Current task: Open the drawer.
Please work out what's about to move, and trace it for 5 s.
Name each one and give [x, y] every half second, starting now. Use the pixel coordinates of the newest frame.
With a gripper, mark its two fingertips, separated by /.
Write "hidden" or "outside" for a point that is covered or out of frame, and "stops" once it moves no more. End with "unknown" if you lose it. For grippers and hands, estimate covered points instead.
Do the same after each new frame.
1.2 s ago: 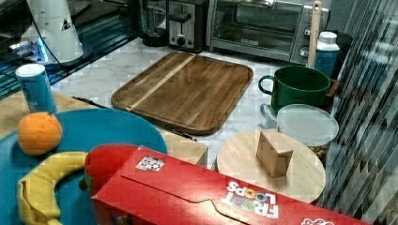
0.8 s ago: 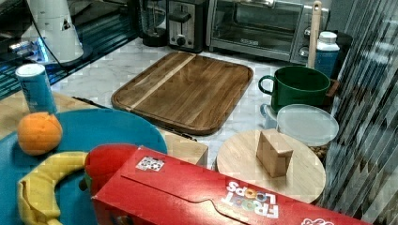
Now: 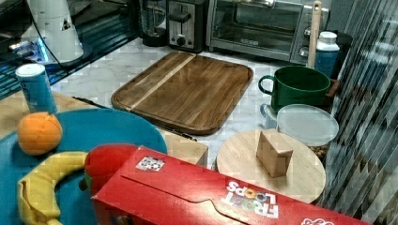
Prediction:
robot gripper: outside outside outside [114, 50]/[150, 41] [117, 42]/[152, 33] [122, 39]/[154, 31] [126, 42]/[155, 33] [129, 51]/[156, 41] [125, 80]/[153, 71] [120, 109]/[150, 100] [122, 117]/[152, 108]

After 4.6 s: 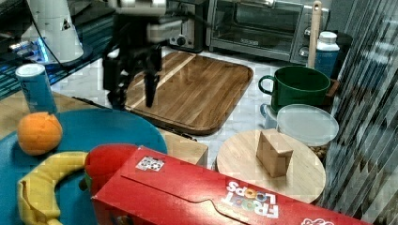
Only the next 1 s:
robot gripper: [119, 115]/[149, 106] [123, 117]/[153, 108] [126, 119]/[157, 110]

